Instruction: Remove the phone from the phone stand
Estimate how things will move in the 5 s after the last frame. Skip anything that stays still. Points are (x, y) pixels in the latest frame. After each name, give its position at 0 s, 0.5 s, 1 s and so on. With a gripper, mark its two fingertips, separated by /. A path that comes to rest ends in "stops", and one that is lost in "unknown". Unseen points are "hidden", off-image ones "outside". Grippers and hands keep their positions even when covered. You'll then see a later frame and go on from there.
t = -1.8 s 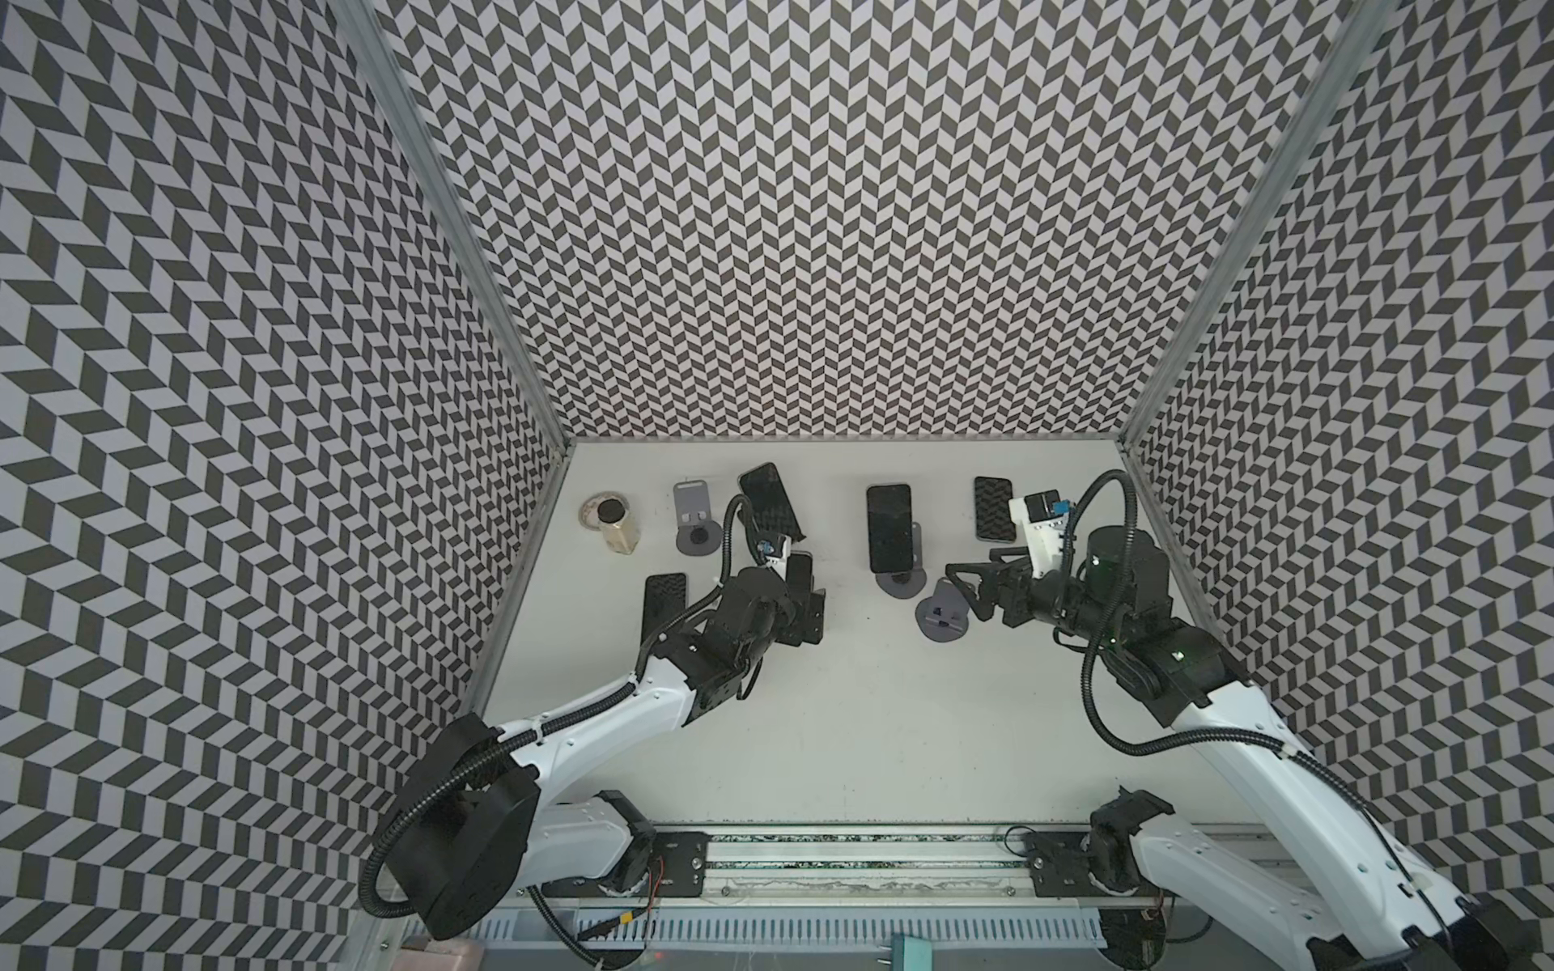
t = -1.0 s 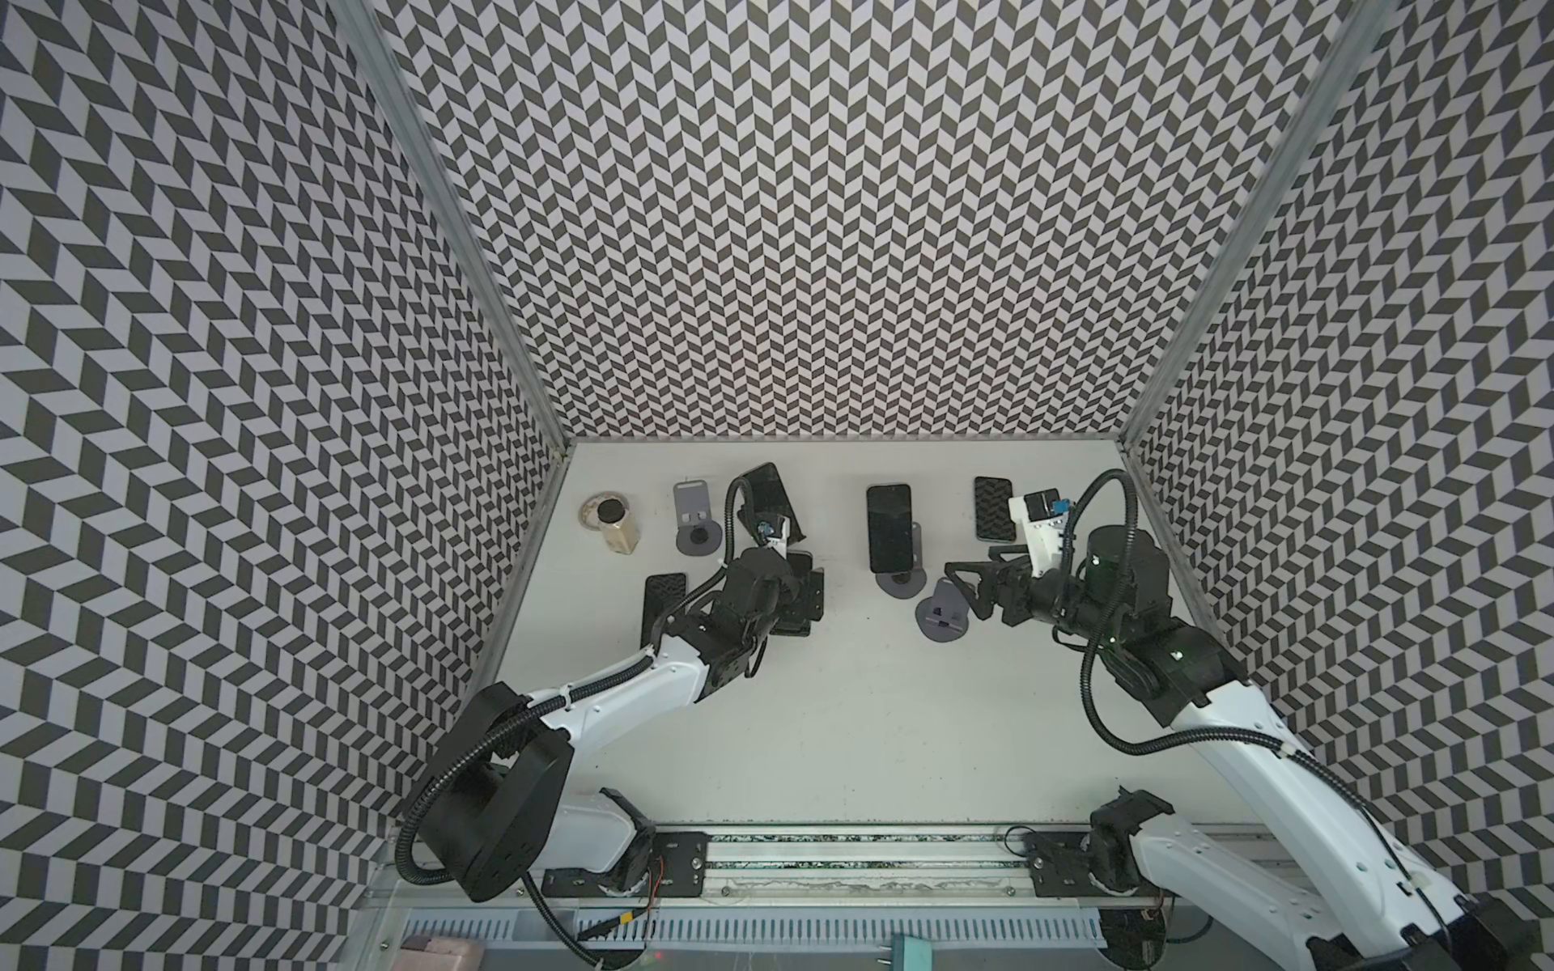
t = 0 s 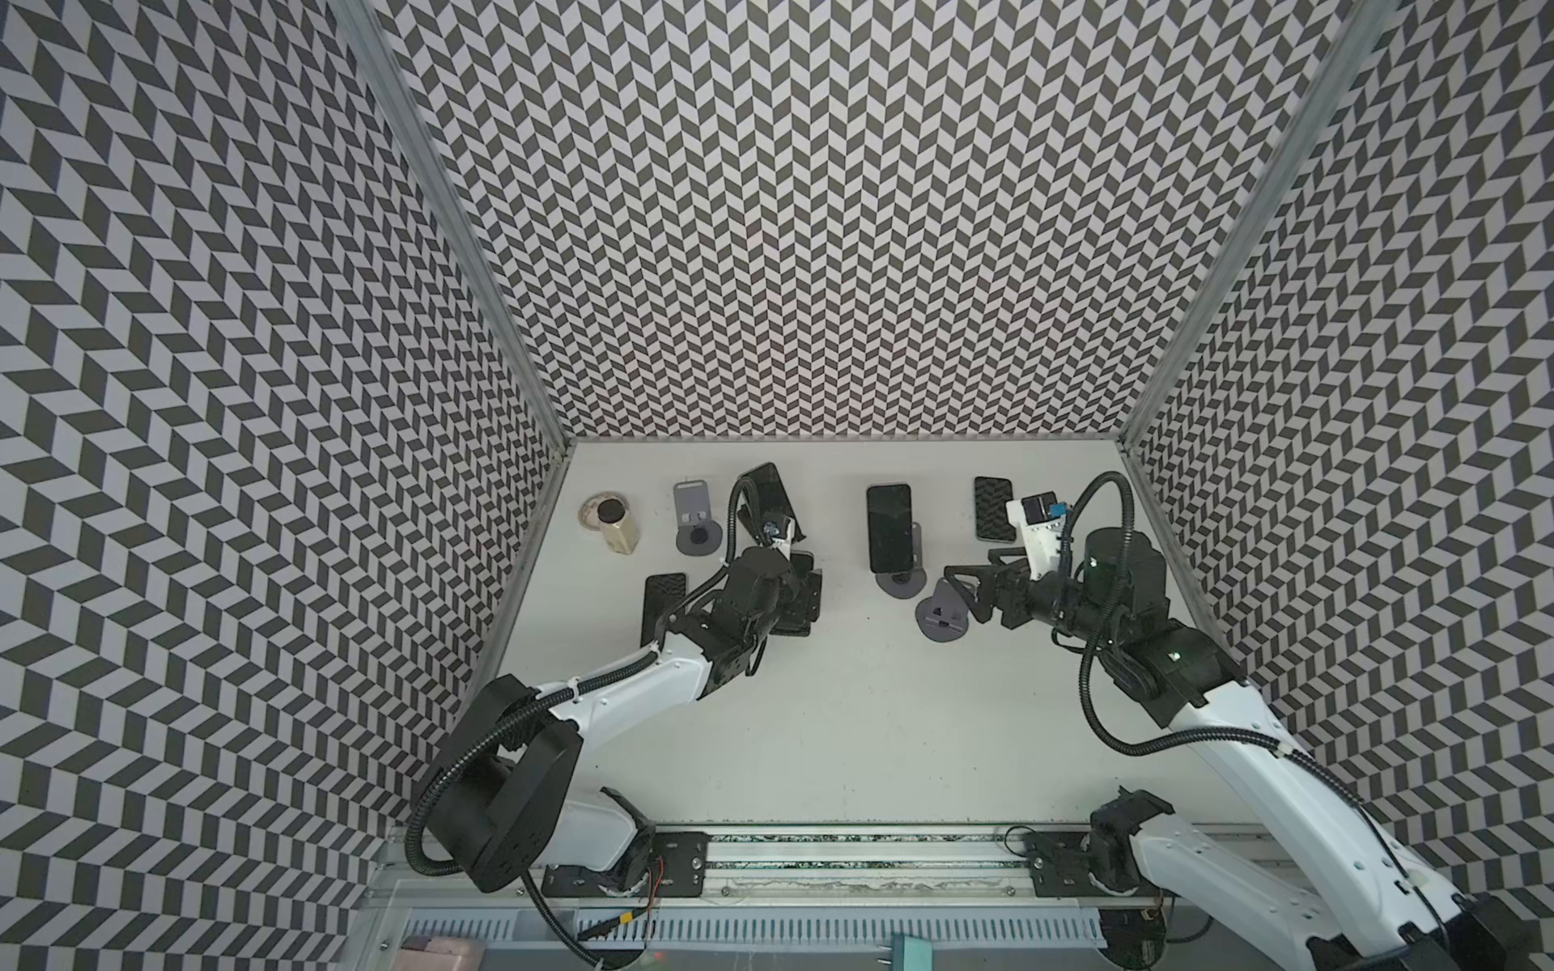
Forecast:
black smartphone: (789, 592) (789, 592) (789, 592) (789, 592) (789, 592) (789, 592) (787, 587) (768, 597) (748, 609) (721, 615) (710, 618)
left gripper: (821, 573)/(762, 573) (817, 573)/(761, 573) (818, 575)/(762, 575) (820, 575)/(764, 575) (817, 575)/(767, 575) (816, 575)/(767, 575) (813, 568)/(765, 568) (795, 582)/(745, 582) (775, 598)/(724, 598) (747, 601)/(696, 602) (736, 599)/(685, 602)
right gripper: (942, 575)/(947, 566) (942, 577)/(947, 567) (942, 578)/(945, 568) (940, 580)/(943, 572) (940, 580)/(942, 573) (940, 580)/(942, 573) (940, 580)/(942, 573) (922, 596)/(925, 588) (901, 613)/(903, 603) (876, 620)/(878, 612) (868, 621)/(870, 614)

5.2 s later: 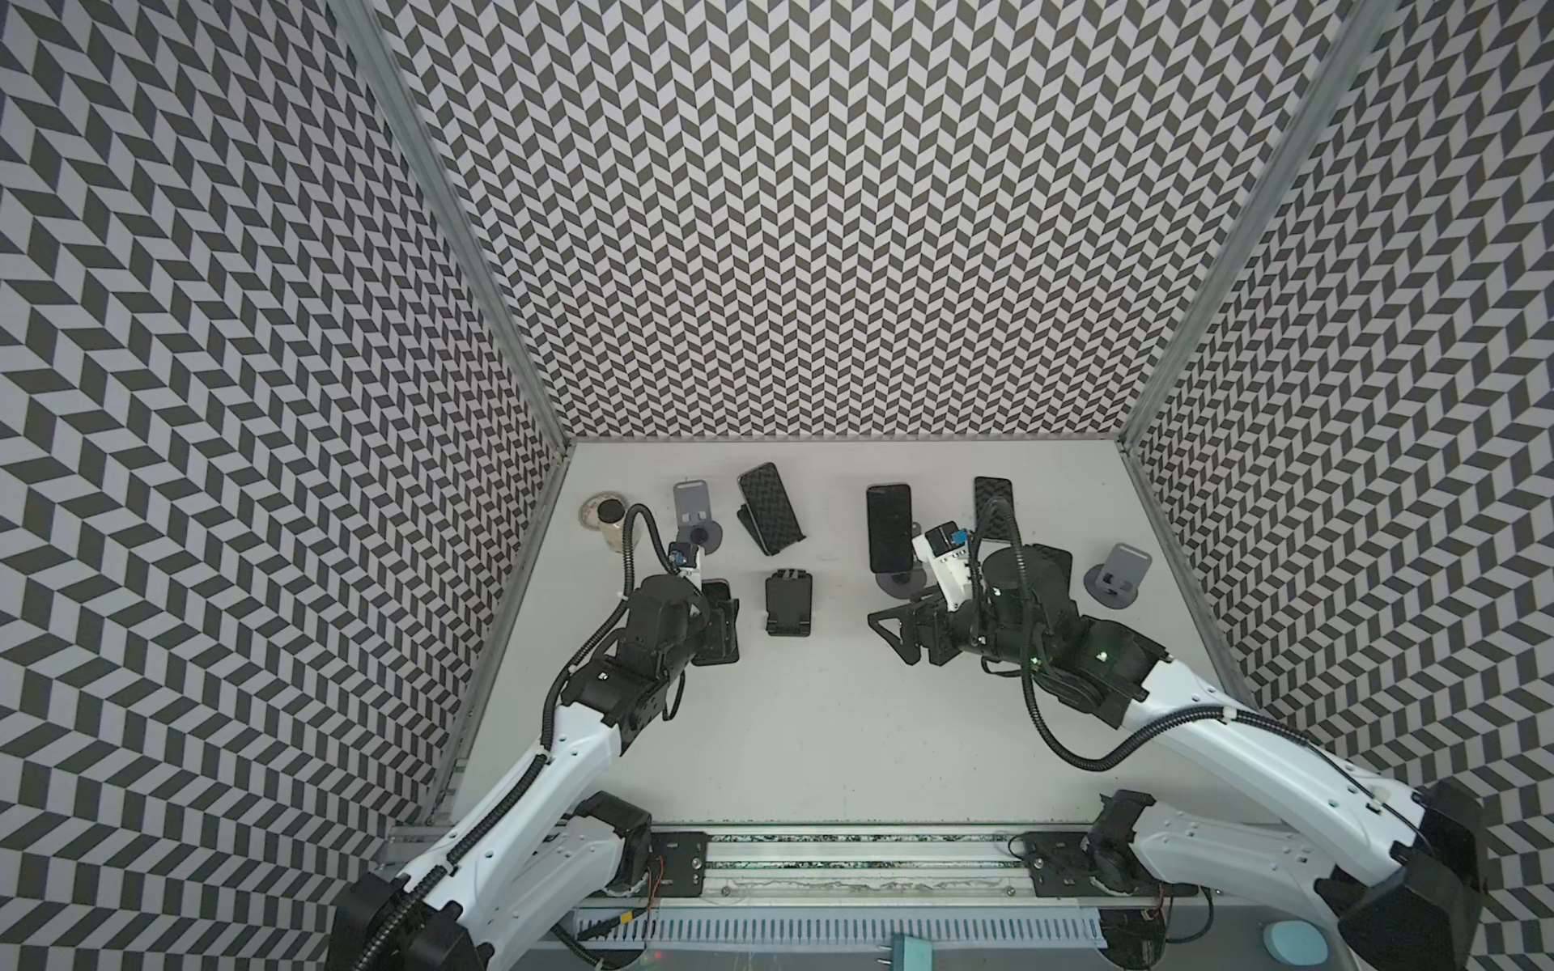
right gripper: (867, 621)/(869, 614) (862, 624)/(865, 617) (857, 626)/(861, 619) (852, 629)/(857, 621) (857, 636)/(862, 629) (855, 638)/(860, 629) (857, 585)/(860, 578) (832, 596)/(837, 584) (807, 608)/(814, 590) (781, 627)/(791, 605) (763, 656)/(772, 635)

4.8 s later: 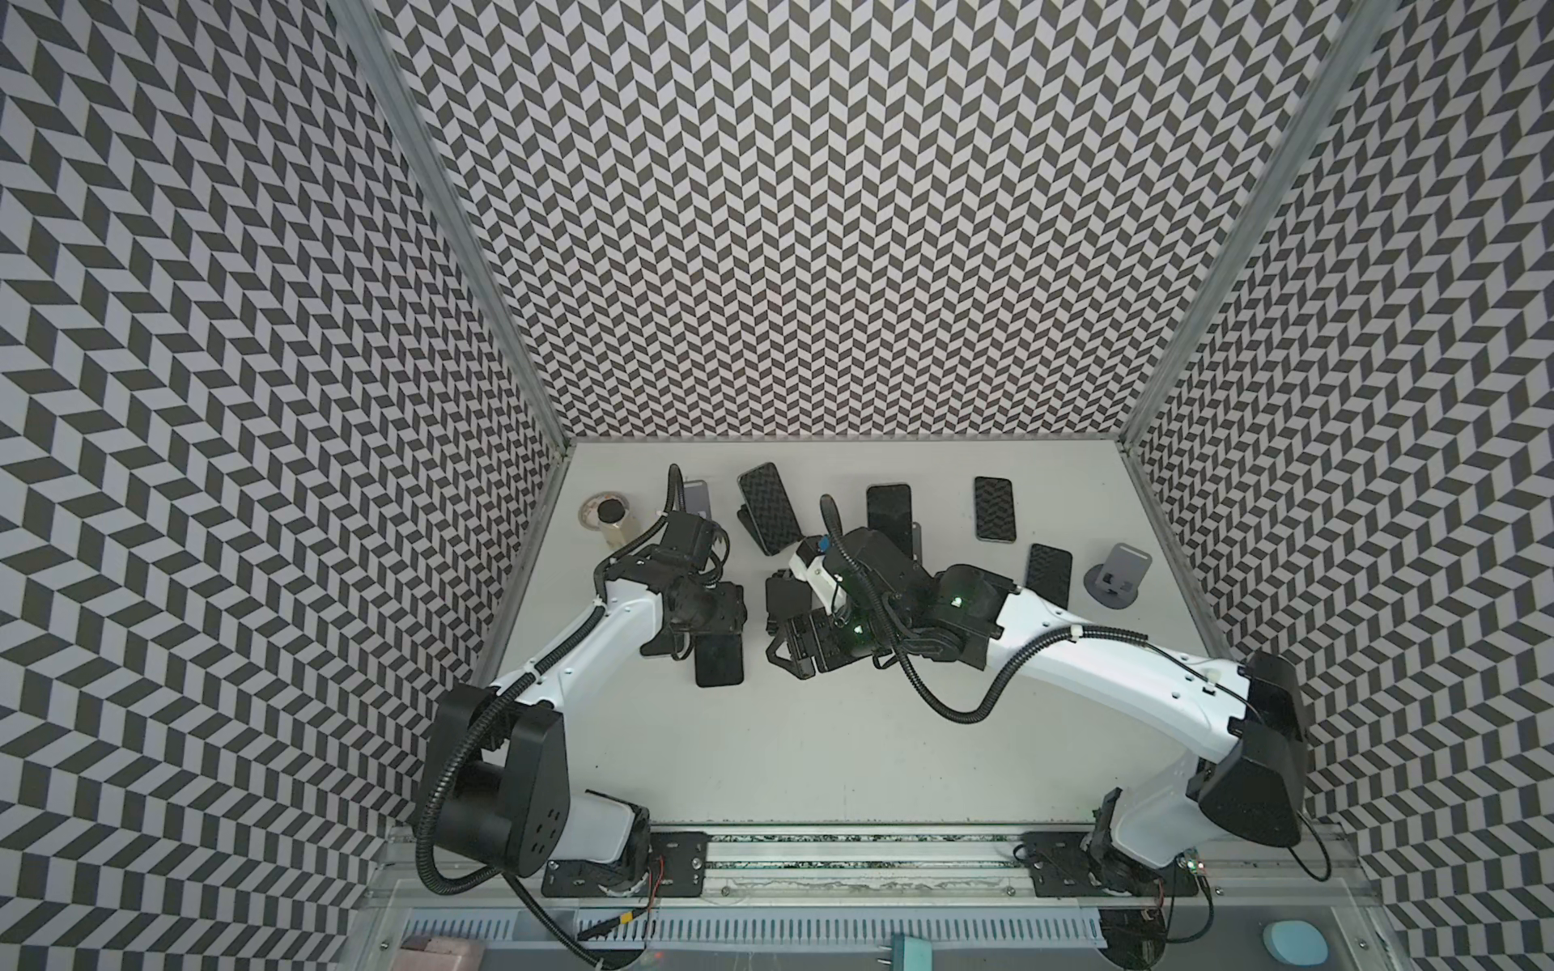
black smartphone: (719, 636) (721, 656) (723, 666) (722, 677) stops
left gripper: (745, 617)/(692, 619) (748, 635)/(696, 637) (748, 644)/(697, 647) (748, 655)/(695, 656) (747, 659)/(693, 659) (746, 662)/(691, 662) (745, 662)/(687, 662) (745, 659)/(681, 659) (745, 658)/(677, 658) (754, 625)/(710, 609) (767, 581)/(755, 543)
right gripper: (767, 655)/(777, 634) (757, 657)/(767, 638) (753, 662)/(763, 642) (753, 665)/(762, 645) (750, 662)/(760, 642) (745, 656)/(757, 636) (747, 653)/(759, 634) (755, 653)/(765, 635) (760, 652)/(770, 635) (770, 609)/(782, 593) (783, 552)/(798, 538)

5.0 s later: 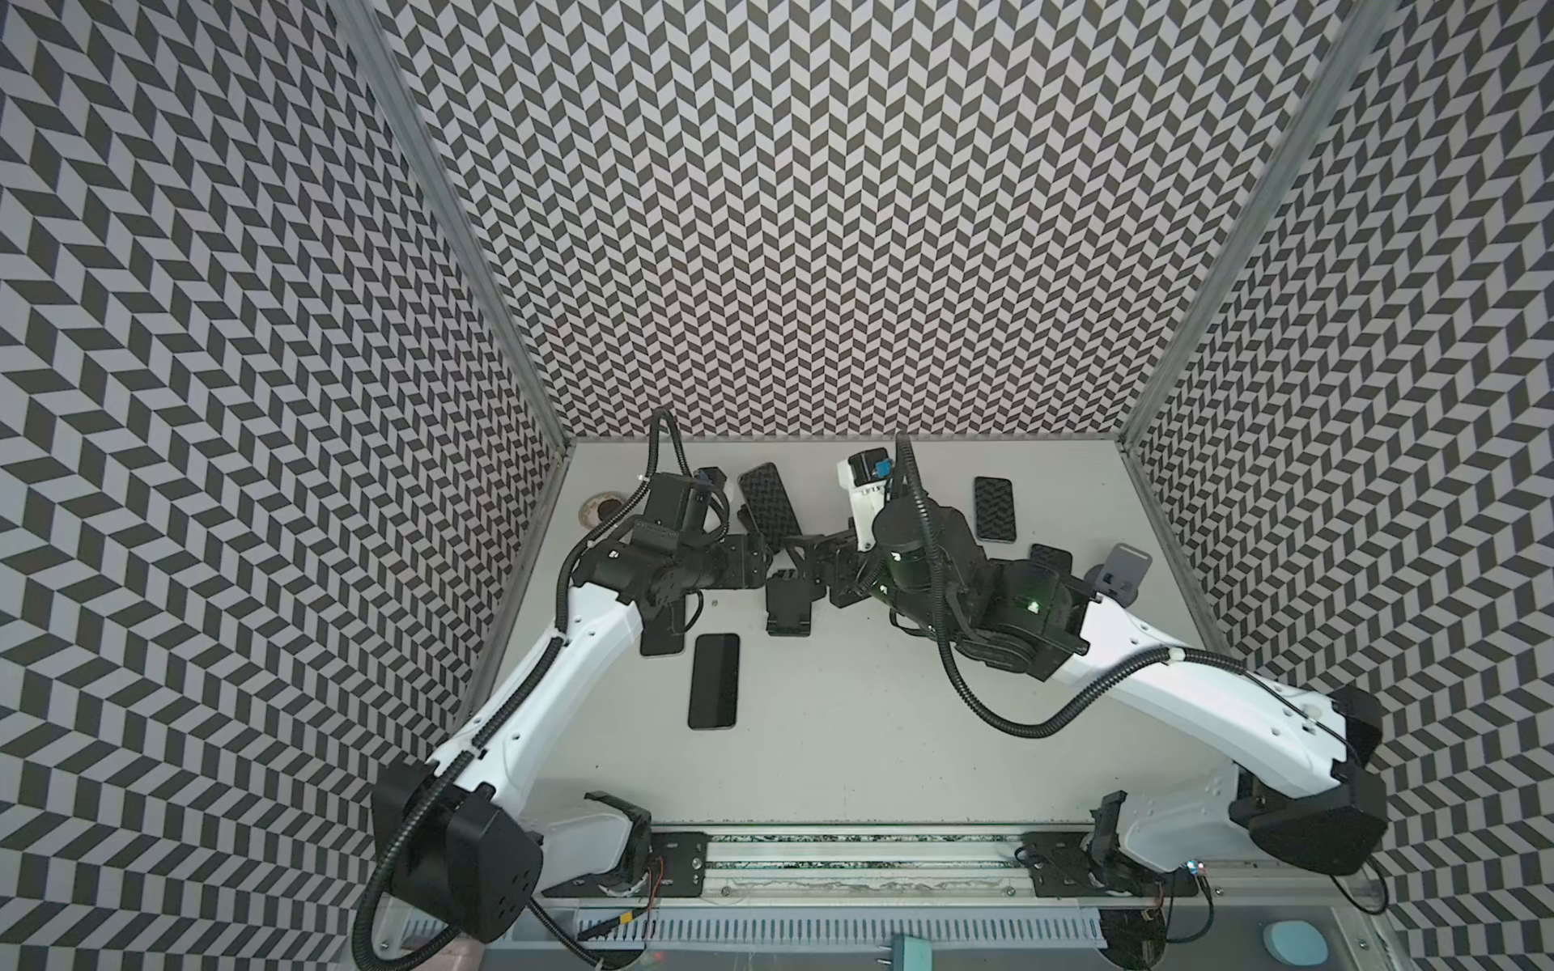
left gripper: (767, 578)/(758, 539) (770, 580)/(733, 568) (801, 600)/(755, 563) (825, 648)/(787, 583) stops
right gripper: (784, 549)/(799, 534) (818, 532)/(813, 502) (862, 517)/(860, 478) (867, 527)/(864, 485) (867, 534)/(877, 493) (860, 531)/(899, 512) (856, 528)/(911, 519) stops

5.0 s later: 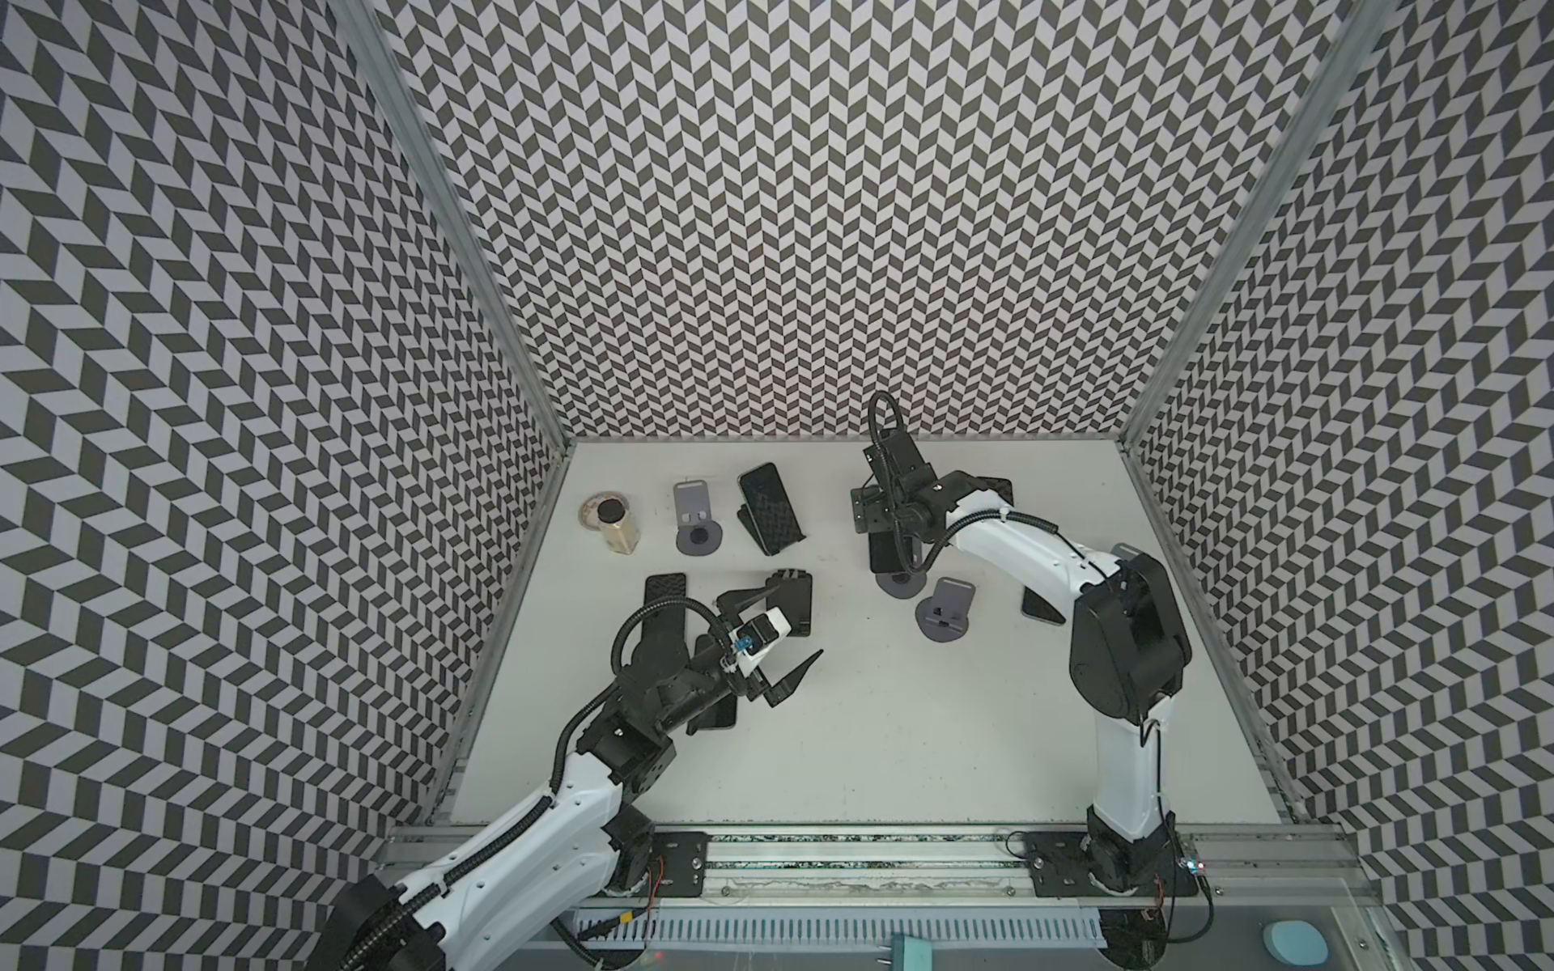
black smartphone: (889, 527) (889, 527) (889, 527) (889, 527) (889, 527) (889, 527) (894, 524) (891, 515) (889, 561) (886, 607) (882, 649)
left gripper: (823, 651)/(792, 578) (823, 651)/(792, 578) (824, 652)/(793, 579) (825, 653)/(794, 580) (825, 653)/(794, 580) (825, 653)/(794, 580) (825, 653)/(794, 580) (825, 653)/(794, 580) (835, 680)/(804, 604) (845, 706)/(813, 629) (838, 720)/(808, 641)
right gripper: (857, 524)/(920, 519) (855, 522)/(918, 519) (857, 522)/(918, 519) (860, 522)/(917, 519) (862, 522)/(915, 519) (862, 522)/(915, 519) (867, 517)/(920, 515) (864, 507)/(918, 505) (862, 549)/(917, 547) (860, 590)/(915, 590) (854, 628)/(911, 628)

